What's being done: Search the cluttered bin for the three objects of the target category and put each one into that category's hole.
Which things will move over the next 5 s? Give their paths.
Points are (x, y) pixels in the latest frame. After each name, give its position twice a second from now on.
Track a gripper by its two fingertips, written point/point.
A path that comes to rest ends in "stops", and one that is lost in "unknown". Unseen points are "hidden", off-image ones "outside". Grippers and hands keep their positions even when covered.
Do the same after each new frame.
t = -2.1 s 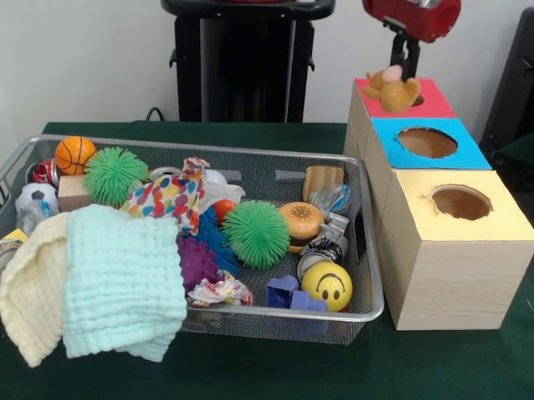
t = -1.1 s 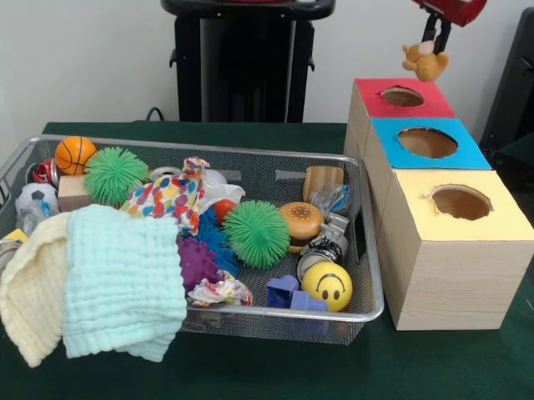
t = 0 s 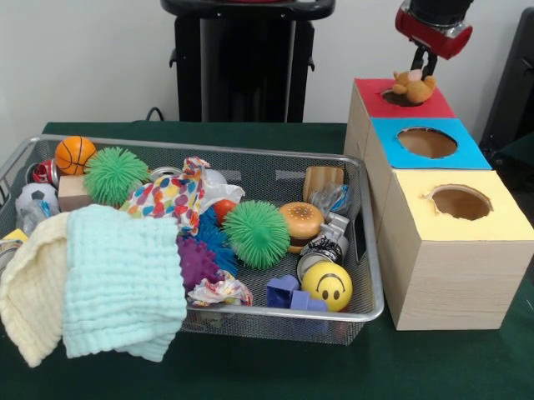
brown plush monkey: (414, 87) (411, 88) (399, 90) (398, 93) (398, 92) (398, 87) (391, 82) (385, 80) hidden hidden hidden
gripper: (415, 81)/(414, 81) (412, 81)/(412, 81) (400, 85)/(400, 85) (400, 97)/(381, 83) (401, 95)/(382, 82) (407, 82)/(387, 69) (401, 73)/(382, 60) (397, 71)/(378, 58) (406, 74)/(386, 61) (389, 88)/(368, 75) (364, 111)/(340, 97)

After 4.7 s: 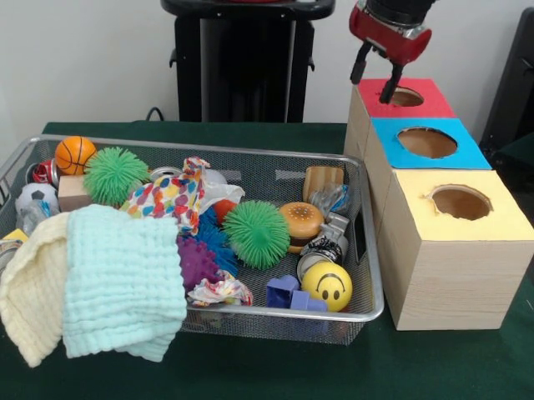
mint cloth: (124, 283) (124, 283) (124, 283) (124, 283) (124, 283) (124, 283) (123, 285) (124, 290) (115, 287) (106, 284) (162, 287)
cream cloth: (50, 283) (50, 283) (50, 283) (50, 283) (50, 283) (50, 283) (49, 285) (54, 286) (50, 283) (49, 276) (99, 269)
polka-dot wrapper: (170, 197) (170, 197) (170, 197) (170, 197) (170, 197) (170, 197) (170, 197) (171, 198) (172, 198) (176, 197) (220, 193)
purple spiky toy: (189, 263) (189, 263) (189, 263) (189, 263) (189, 263) (189, 263) (189, 263) (191, 264) (191, 266) (194, 267) (245, 272)
crumpled colorful wrapper: (220, 292) (220, 292) (220, 292) (220, 292) (220, 292) (220, 292) (220, 292) (222, 292) (222, 292) (228, 293) (270, 300)
blue spiky ball: (209, 249) (209, 249) (209, 249) (209, 249) (209, 249) (209, 249) (209, 249) (209, 249) (209, 249) (211, 250) (239, 246)
gripper: (378, 97)/(356, 83) (357, 119)/(332, 104) (310, 154)/(281, 136) (265, 170)/(235, 151) (204, 185)/(172, 164) (134, 195)/(104, 173) (87, 222)/(60, 200) (97, 252)/(71, 233) (95, 269)/(71, 253) (90, 280)/(80, 270) (153, 277)/(142, 268)

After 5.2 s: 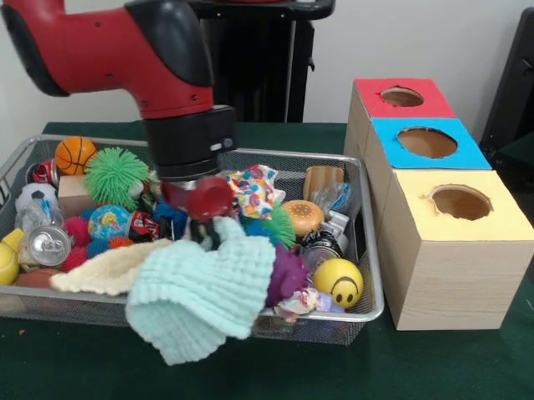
mint cloth: (201, 290) (238, 267) (242, 260) (244, 252) (232, 236) stops
cream cloth: (133, 267) (204, 256) (210, 254) (229, 240) (256, 224) (263, 222) stops
polka-dot wrapper: (248, 191) (255, 196) (255, 192) (253, 177) (252, 160) (255, 155) (255, 155) (255, 155) (255, 155) hidden (255, 155)
purple spiky toy: (278, 275) (312, 269) (313, 267) (310, 266) (292, 263) stops
gripper: (187, 275)/(174, 266) (289, 257)/(268, 251) (296, 248)/(274, 242) (289, 230)/(264, 221) (251, 182)/(228, 166) (202, 160)/(182, 141) (183, 155)/(164, 136) (197, 143)/(176, 126) (221, 172)/(191, 161) (279, 256)/(238, 252) (300, 321)/(262, 313)

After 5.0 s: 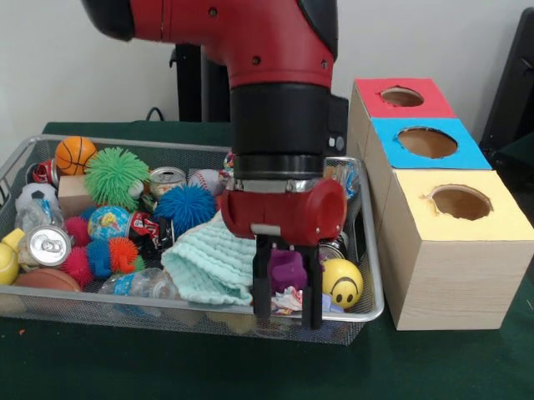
yellow plush duck: (234, 315) (234, 315) (234, 315) (231, 316) (221, 313) (217, 310) (209, 306) (203, 303) stops
mint cloth: (231, 236) (231, 236) (231, 236) (224, 242) (206, 240) (196, 235) (202, 221) (254, 178) (264, 164) (261, 199) (256, 210)
cream cloth: (263, 222) (263, 222) (263, 222) (261, 225) (259, 224) (260, 220) (265, 217) (275, 209) (291, 198) (297, 221) (306, 234)
polka-dot wrapper: (255, 155) (255, 155) (255, 155) hidden hidden (261, 156) (262, 152) (283, 151) (323, 138) hidden hidden
purple spiky toy: (292, 262) (292, 262) (290, 258) (277, 262) (262, 261) (251, 256) (241, 251) (222, 254) (206, 249) (198, 248) (197, 248)
crumpled colorful wrapper: (291, 302) (291, 302) (288, 297) (280, 299) (271, 296) (263, 293) (252, 288) (241, 286) (243, 286) stops
blue spiky ball: hidden hidden hidden (288, 249) (287, 249) (286, 249) (284, 250) (281, 248) (277, 250) (276, 262) (277, 268)
gripper: (300, 323)/(262, 316) (284, 299)/(257, 284) (272, 278)/(248, 261) (253, 298)/(231, 280) (224, 287)/(202, 267) (187, 271)/(166, 250) (183, 272)/(170, 250) (228, 209)/(216, 188) (297, 148)/(280, 129) (294, 237)/(271, 223) (290, 242)/(262, 229)

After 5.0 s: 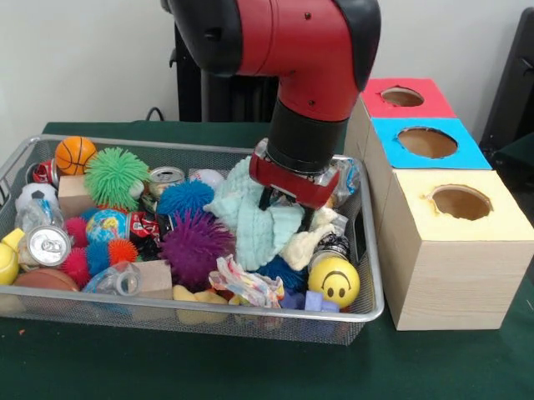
gripper: (289, 241)/(261, 228) (266, 233)/(240, 218) (254, 217)/(227, 202) (253, 224)/(224, 210) (270, 295)/(236, 282) (274, 327)/(241, 314) (262, 332)/(230, 319) (246, 330)/(215, 316) (240, 327)/(210, 313) (237, 320)/(208, 306) (228, 302)/(203, 286)

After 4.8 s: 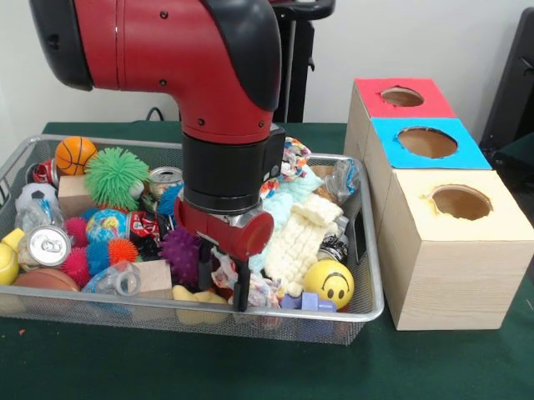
yellow plush duck: (201, 305) (201, 305) (201, 303) (201, 309) (201, 315) (201, 315) (198, 312) (193, 291) (170, 235) (180, 153) (277, 93)
crumpled colorful wrapper: (246, 285) (245, 284) (247, 288) (251, 292) (254, 294) (253, 293) (249, 291) (247, 286) stops
gripper: (231, 307)/(205, 292) (224, 298)/(199, 283) (208, 293)/(186, 276) (211, 304)/(188, 288) (216, 322)/(190, 310) (205, 322)/(191, 316) (195, 319)/(195, 319) (191, 295)/(190, 295) (167, 232)/(167, 232) (168, 147)/(168, 147) (274, 82)/(274, 82)

